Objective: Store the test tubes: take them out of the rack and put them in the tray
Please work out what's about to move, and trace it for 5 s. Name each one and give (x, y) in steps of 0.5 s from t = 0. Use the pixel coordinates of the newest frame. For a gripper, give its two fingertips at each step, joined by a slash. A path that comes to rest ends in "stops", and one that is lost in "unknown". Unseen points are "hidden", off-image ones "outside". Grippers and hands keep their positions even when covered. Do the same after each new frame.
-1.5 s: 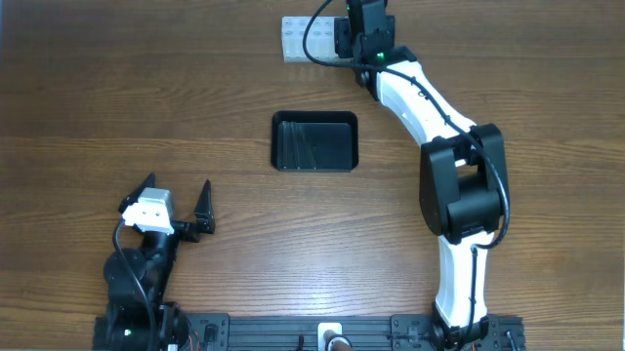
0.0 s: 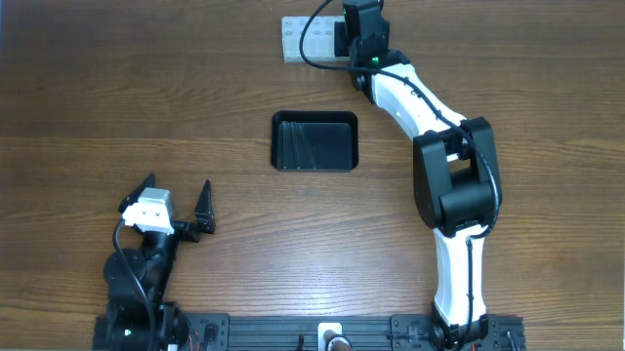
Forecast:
clear test tube: hidden hidden hidden hidden (337, 136) (340, 133) (343, 132) (345, 136) (347, 141) stops
robot's right gripper: (354, 22)/(357, 22) outside (365, 37)/(369, 37) (340, 109)/(343, 108) (335, 117)/(337, 117) (328, 117)/(332, 117) (324, 124)/(336, 124) (321, 73)/(349, 69) (465, 12)/(531, 15) (487, 127)/(552, 138) (462, 175)/(518, 185)

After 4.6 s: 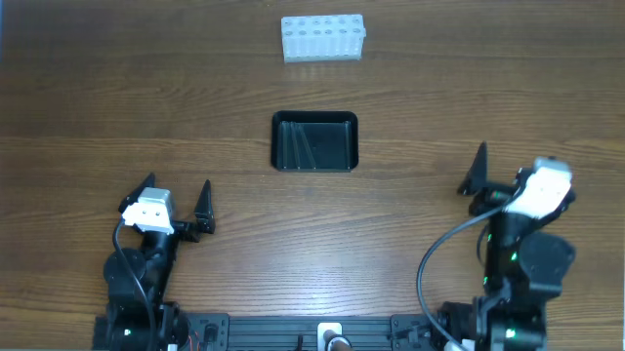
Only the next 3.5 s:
robot's right gripper: (484, 143)/(548, 154) (459, 178)/(513, 188) stops

